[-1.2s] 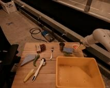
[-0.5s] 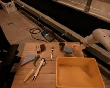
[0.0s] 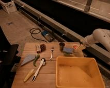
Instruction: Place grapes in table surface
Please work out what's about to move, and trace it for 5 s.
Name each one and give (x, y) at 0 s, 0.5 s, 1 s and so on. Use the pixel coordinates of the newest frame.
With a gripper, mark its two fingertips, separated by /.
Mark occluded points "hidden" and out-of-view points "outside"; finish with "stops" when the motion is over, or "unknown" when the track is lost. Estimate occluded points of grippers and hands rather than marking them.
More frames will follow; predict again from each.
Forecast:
robot's right gripper: (77, 51)/(80, 42) (77, 51)/(80, 42) (77, 50)/(80, 42) (70, 49)/(71, 39) (64, 49)/(64, 39) (63, 48)/(63, 39) (54, 47)/(54, 37) (47, 48)/(45, 39) (46, 48)/(45, 39) (44, 49)/(43, 41) (42, 51)/(40, 43)

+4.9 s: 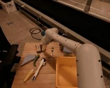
dark red grape bunch: (43, 47) (43, 47) (43, 47) (43, 47) (43, 47) (43, 48) (45, 48) (45, 49) (45, 47) (44, 45) (44, 49)
robot's right gripper: (42, 51)/(41, 43) (42, 52)/(40, 43) (43, 51)/(43, 43) (44, 50)/(43, 43) (42, 51)/(41, 44) (41, 50)/(41, 48) (43, 49)/(43, 49) (44, 51)/(44, 50) (44, 47)/(44, 47) (43, 46)/(43, 45) (42, 50)/(42, 48)

